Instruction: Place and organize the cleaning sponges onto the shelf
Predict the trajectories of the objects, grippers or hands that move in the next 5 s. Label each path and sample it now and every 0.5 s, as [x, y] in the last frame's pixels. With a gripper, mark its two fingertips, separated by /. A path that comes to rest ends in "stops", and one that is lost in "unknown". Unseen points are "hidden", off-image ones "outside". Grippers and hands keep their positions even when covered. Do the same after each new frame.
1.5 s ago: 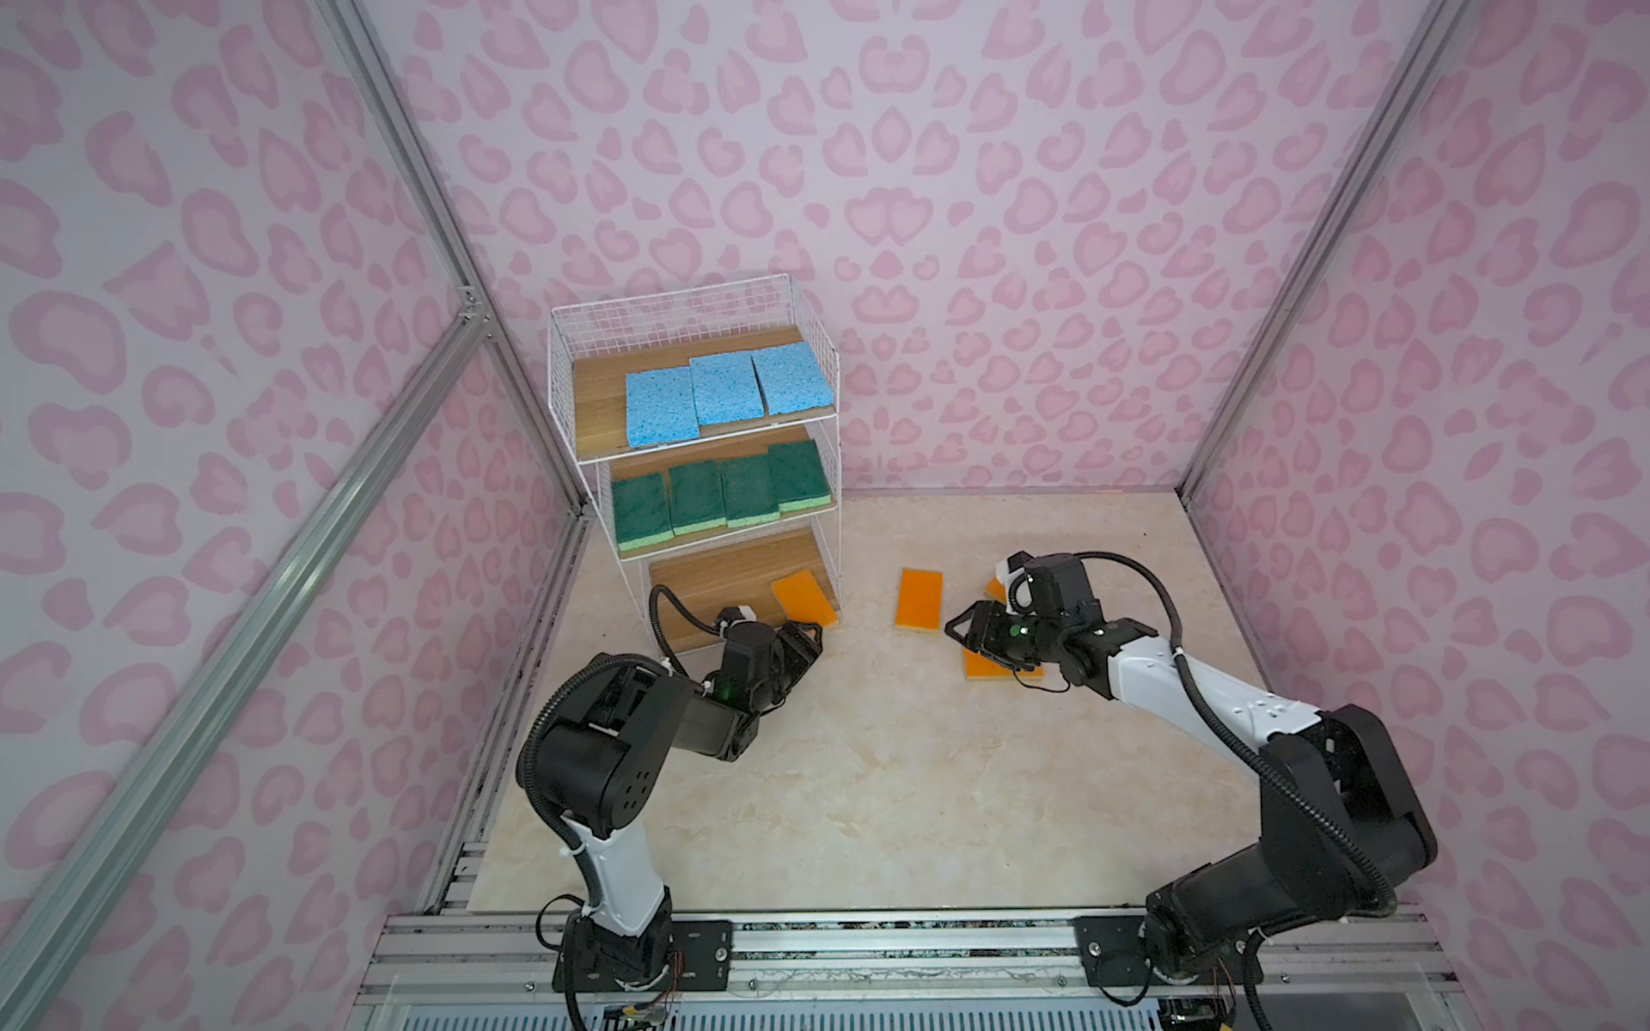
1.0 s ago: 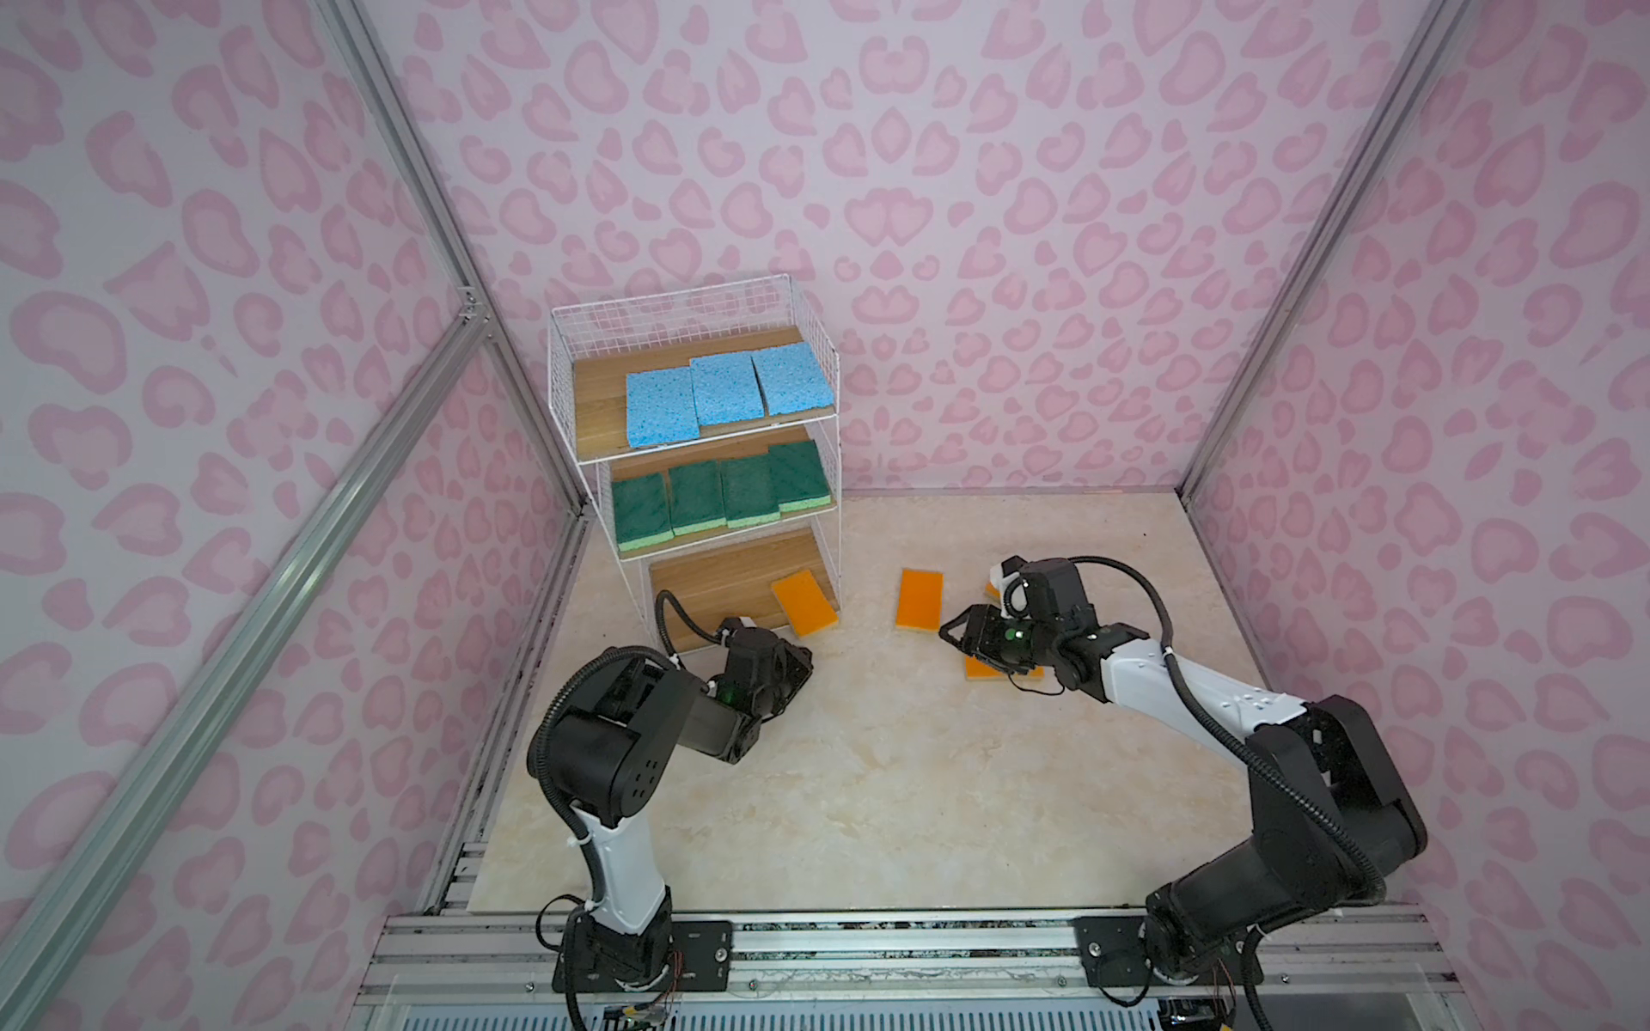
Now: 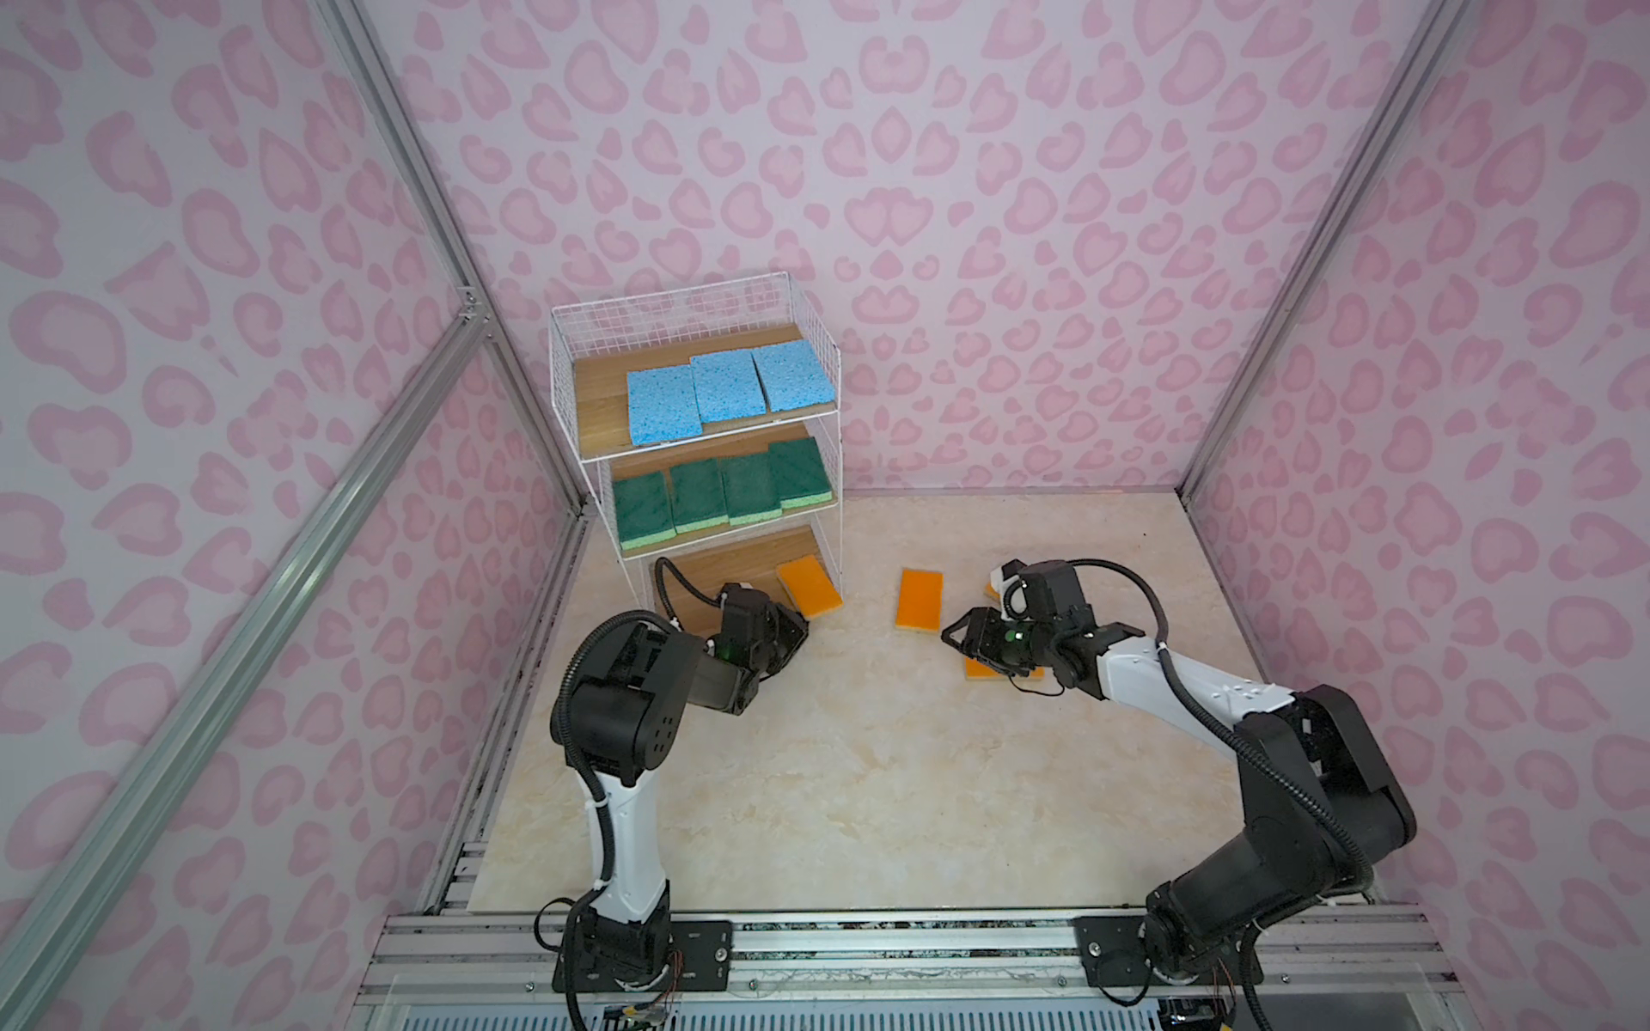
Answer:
robot's right gripper: [943, 635]/[965, 646] [940, 611]/[968, 622] [930, 596]/[957, 606] [932, 595]/[958, 605] [933, 590]/[959, 601] [933, 595]/[960, 607] [927, 595]/[951, 604] [924, 604]/[946, 613] stops

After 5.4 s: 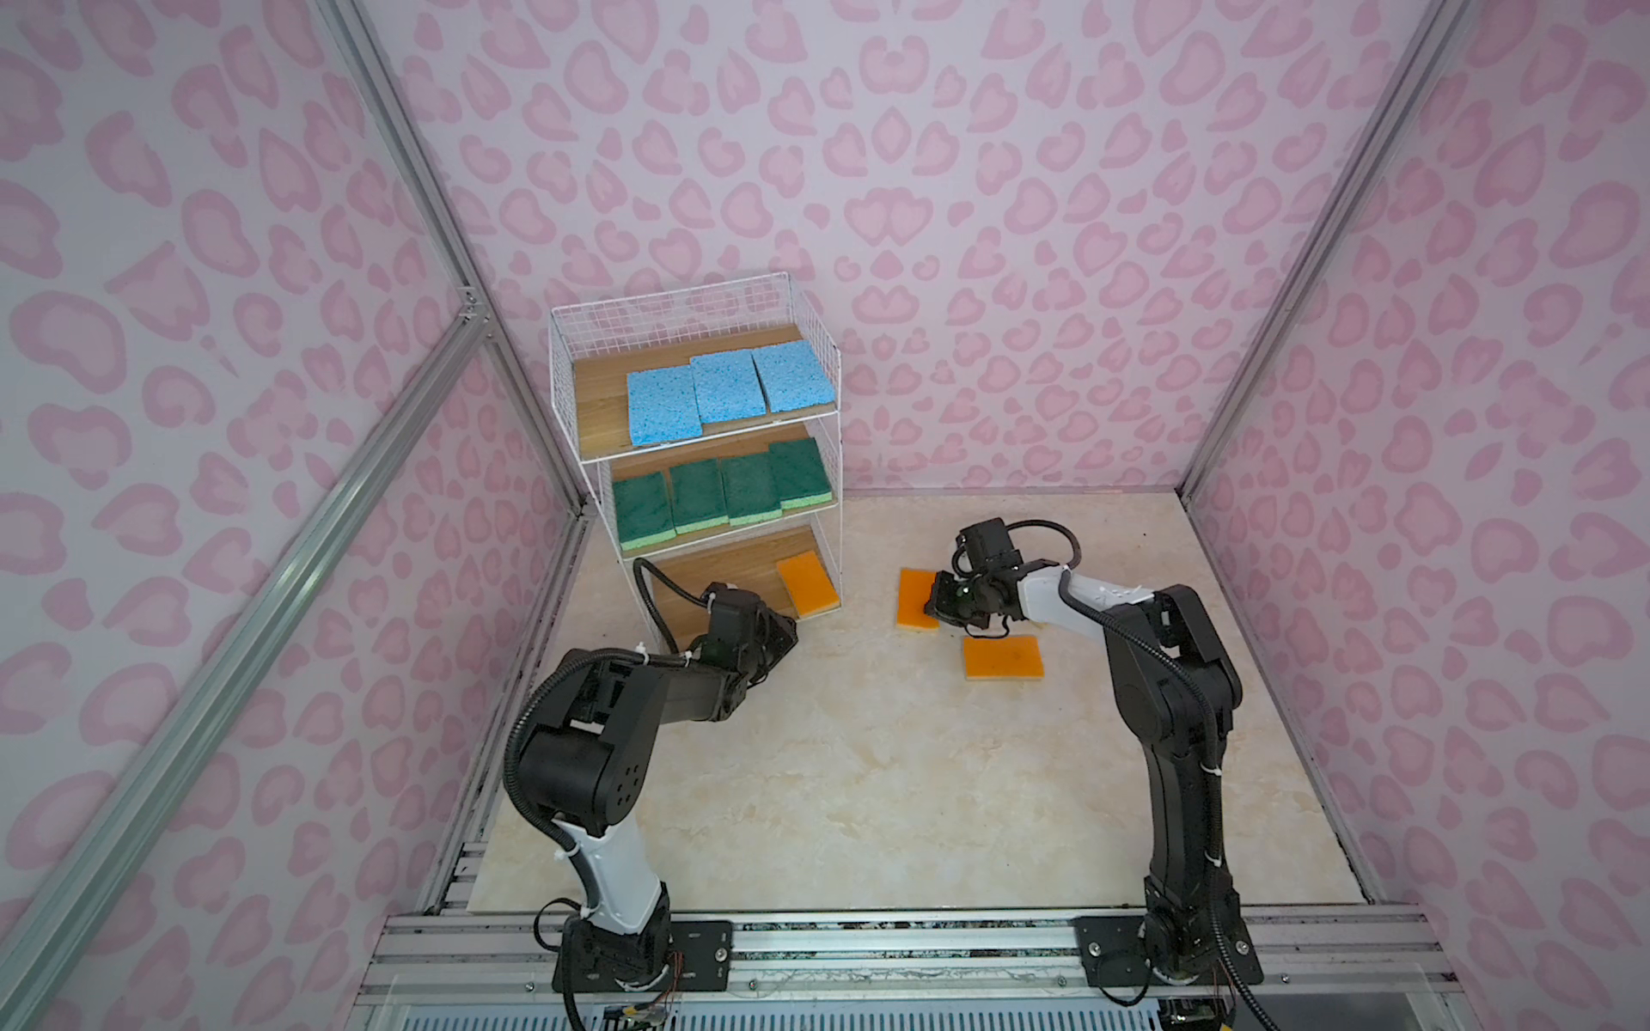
orange sponge: [920, 598] [923, 611] [903, 630] [887, 637] [883, 633] [887, 629] [875, 631] [834, 635] [802, 616] [775, 600] [770, 597]
robot's left gripper: [784, 633]/[795, 621] [804, 653]/[831, 634] [847, 680]/[867, 670] [849, 667]/[861, 660] [862, 662]/[867, 659] [862, 671]/[874, 663] [876, 660]/[879, 658] [818, 665]/[819, 664] [782, 619]/[783, 618] [766, 629]/[767, 628] [762, 627]/[762, 626]
robot's right gripper: [926, 610]/[929, 610] [933, 617]/[934, 618] [920, 645]/[920, 646] [898, 648]/[899, 649] [891, 644]/[892, 644] [903, 639]/[904, 639] [903, 639]/[903, 639] [908, 620]/[928, 635] [924, 618]/[944, 634] stops

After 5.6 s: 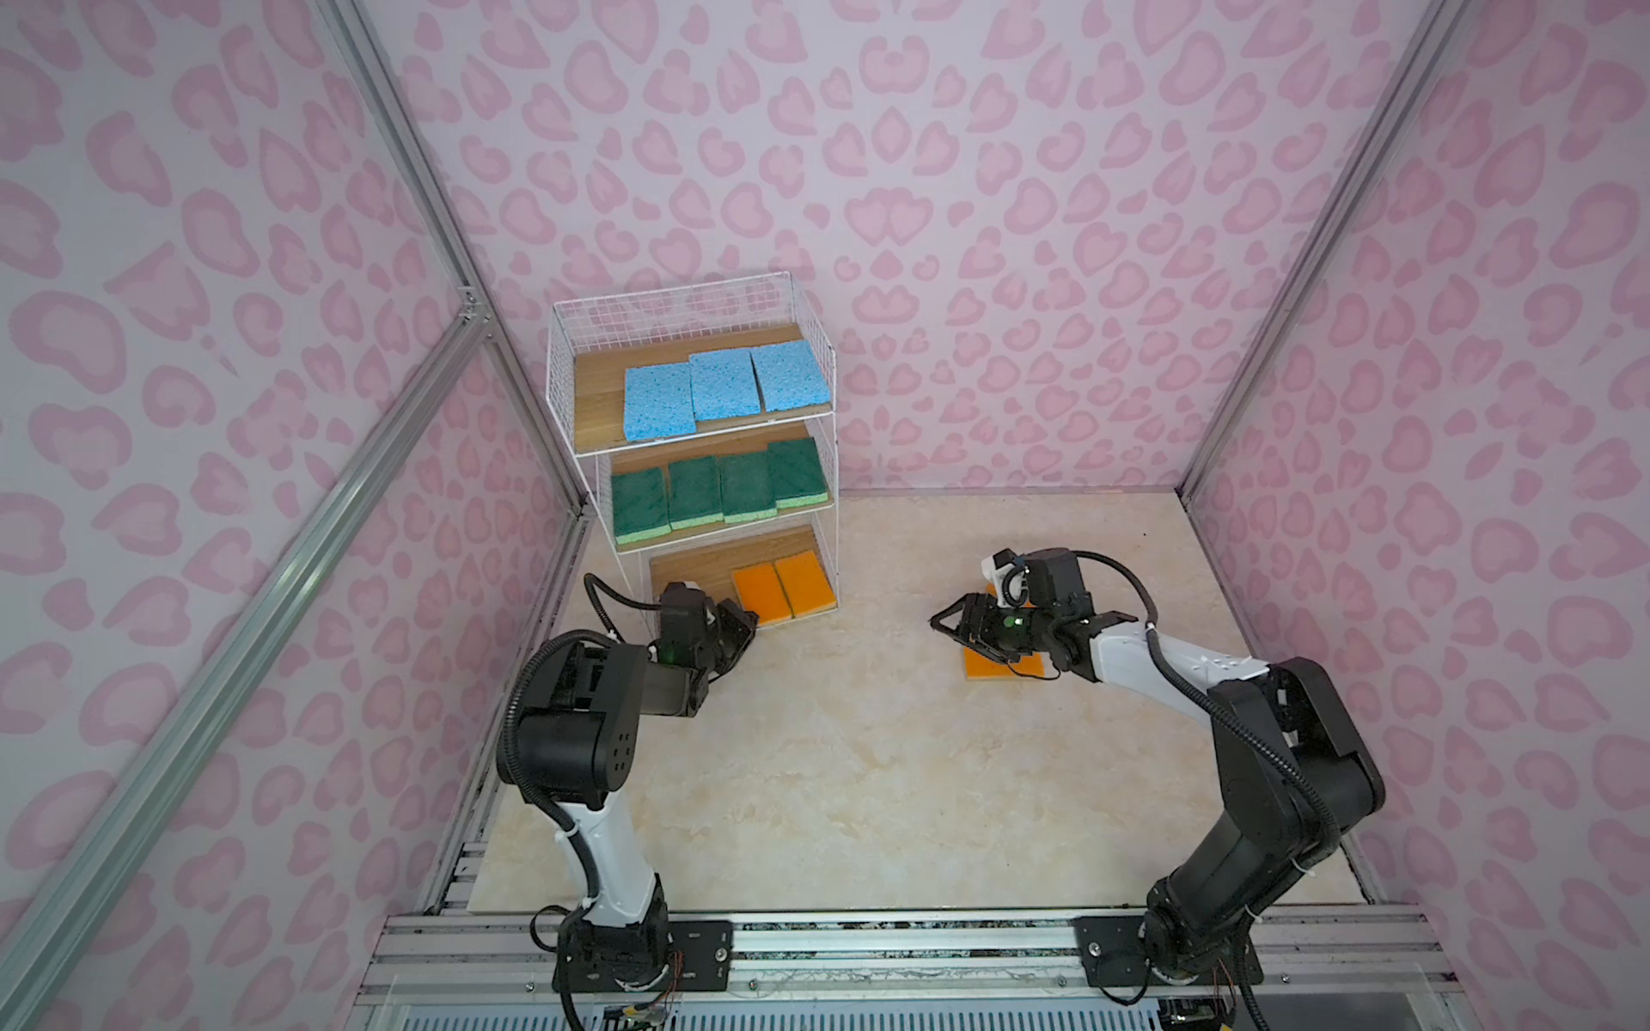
orange sponge: [1003, 657] [1003, 657] [1003, 657] [1003, 657] [980, 652] [901, 686] [881, 700] [883, 699] [865, 696] [830, 691] [750, 652]
robot's left gripper: [757, 617]/[758, 615] [758, 622]/[768, 608] [751, 642]/[775, 607] [775, 659]/[801, 633] [796, 692]/[814, 678] [789, 704]/[809, 692] [815, 714]/[843, 703] [836, 710]/[861, 703] [851, 706]/[853, 706] [802, 705]/[803, 704] [698, 671]/[698, 669]
robot's right gripper: [933, 621]/[954, 635] [933, 621]/[955, 635] [937, 620]/[959, 633] [984, 648]/[999, 655] [967, 653]/[972, 654] [858, 687]/[876, 687] [915, 652]/[936, 657] [947, 682]/[969, 689] [951, 685]/[972, 692] [959, 676]/[979, 683] [958, 671]/[977, 679]

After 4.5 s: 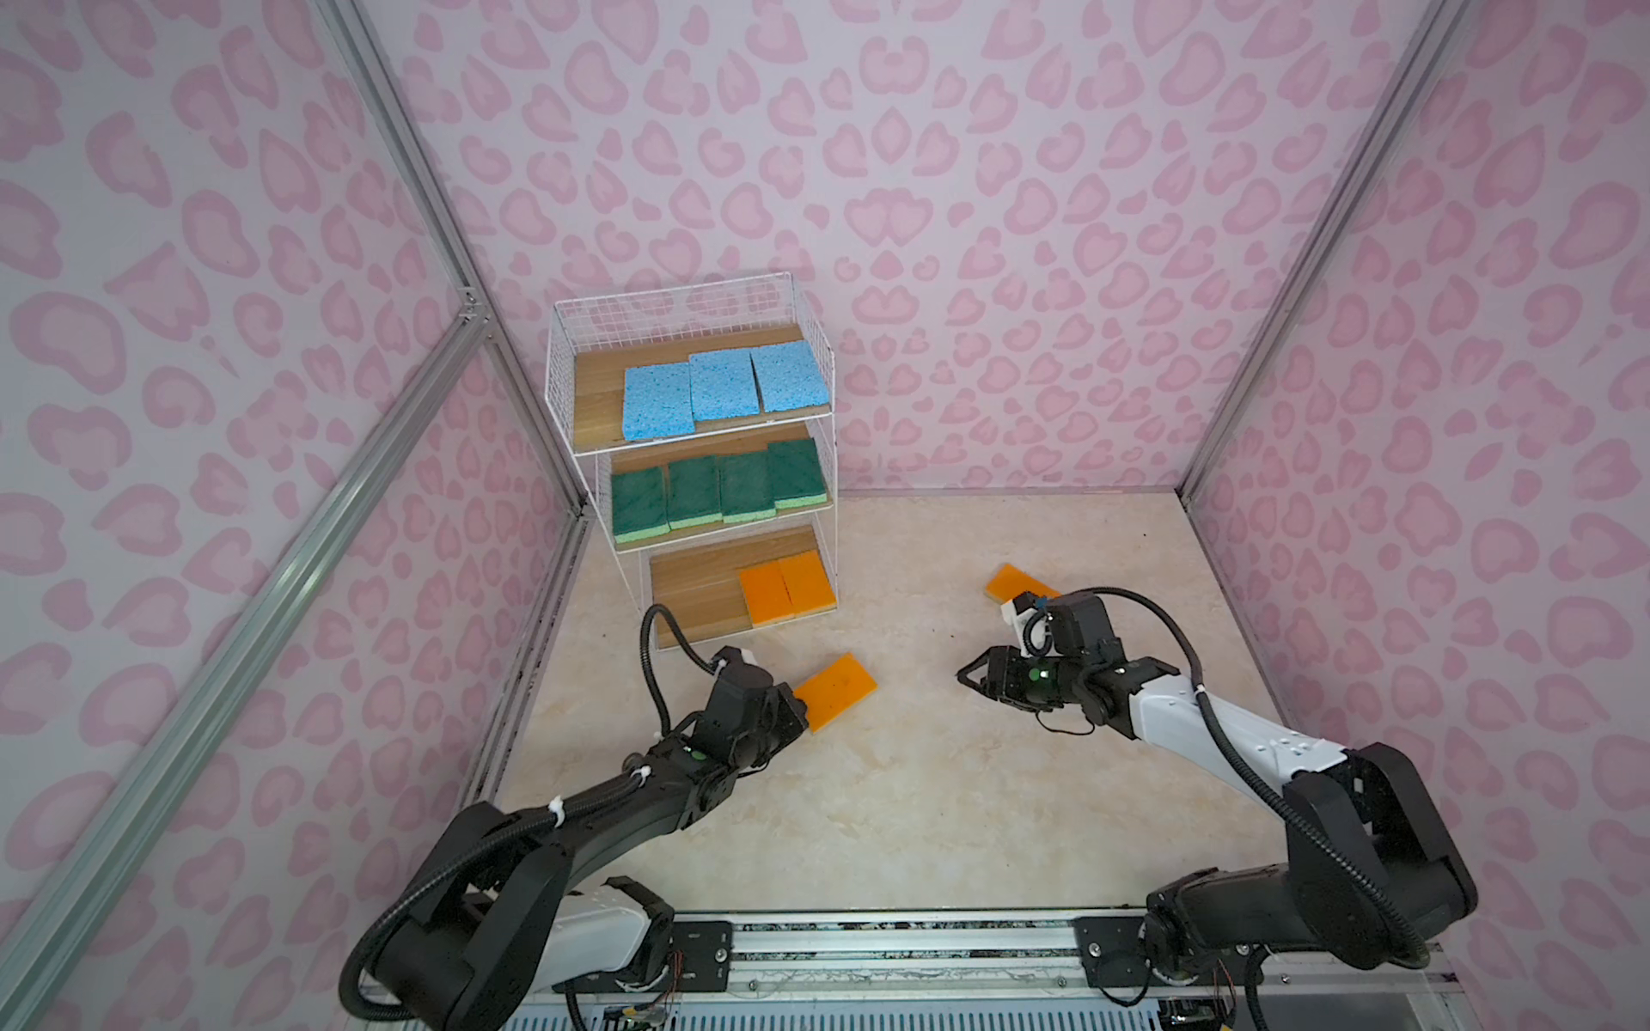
orange sponge: [830, 691] [750, 652] [701, 621] [706, 610] [714, 601] [722, 596] stops
robot's left gripper: [801, 705]/[803, 704] [697, 670]/[698, 669] [689, 651]/[689, 649] [692, 628]/[693, 627] [705, 627]/[706, 626] [717, 619]/[717, 617] [726, 621]/[726, 619] [734, 630]/[737, 619] [722, 620]/[722, 619] stops

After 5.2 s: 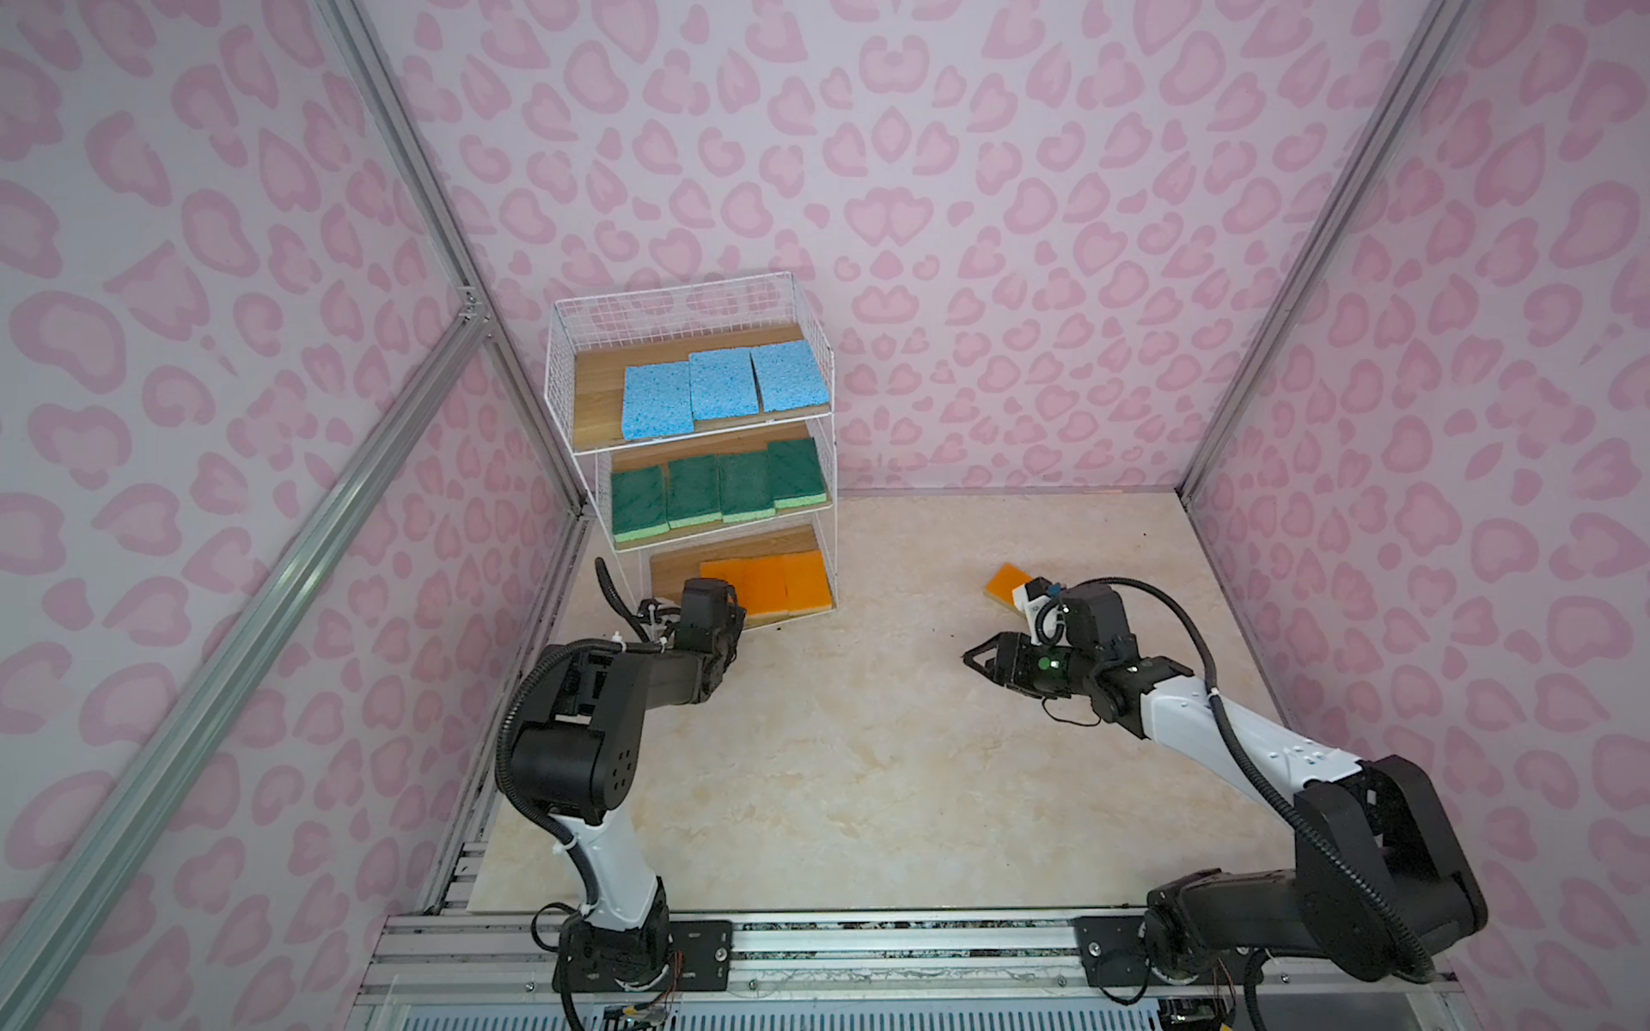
orange sponge: [1026, 593] [1026, 593] [1026, 593] [1024, 595] [1011, 606] [932, 693] [915, 712] stops
robot's left gripper: [727, 620]/[729, 614] [725, 641]/[740, 602] [727, 665]/[749, 617] [734, 707]/[769, 662] [725, 727]/[765, 685] [738, 718]/[769, 696] [779, 709]/[808, 699] [841, 704]/[865, 699] [861, 713]/[883, 706] [856, 694]/[879, 688] [851, 695]/[881, 691]
robot's right gripper: [966, 657]/[985, 665] [966, 657]/[985, 665] [985, 645]/[1009, 657] [1015, 575]/[1017, 576] [998, 590]/[999, 590] [891, 691]/[899, 691] [936, 665]/[956, 668] [970, 694]/[990, 700] [977, 691]/[997, 698] [979, 710]/[988, 713] [954, 721]/[956, 722]

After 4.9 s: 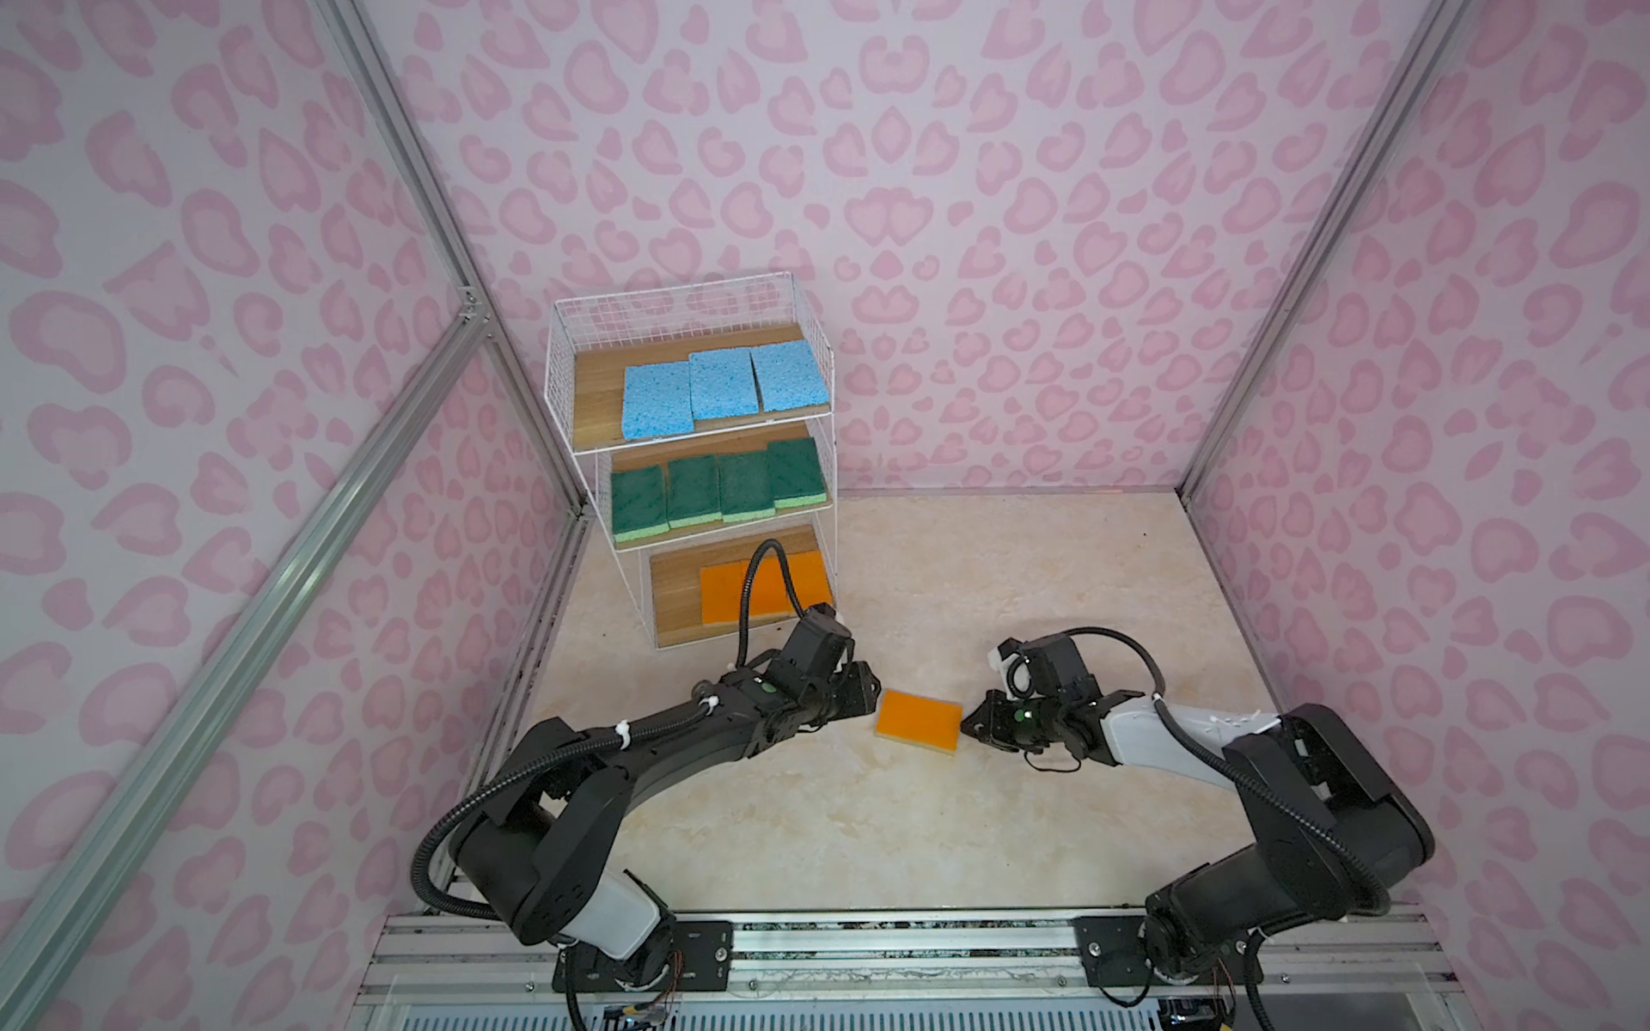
orange sponge: [918, 719] [897, 711] [897, 711] [873, 699] [788, 666] [699, 633] [677, 616] [674, 599] stops
robot's left gripper: [854, 692]/[882, 687] [846, 717]/[866, 714] [847, 718]/[866, 714] [861, 710]/[862, 709] [758, 688]/[759, 687] [668, 675]/[669, 674] [667, 654]/[667, 652] [666, 634]/[666, 633] stops
robot's right gripper: [962, 727]/[964, 727] [934, 690]/[939, 692] [958, 694]/[966, 697] [973, 695]/[981, 698] [973, 684]/[981, 687] stops

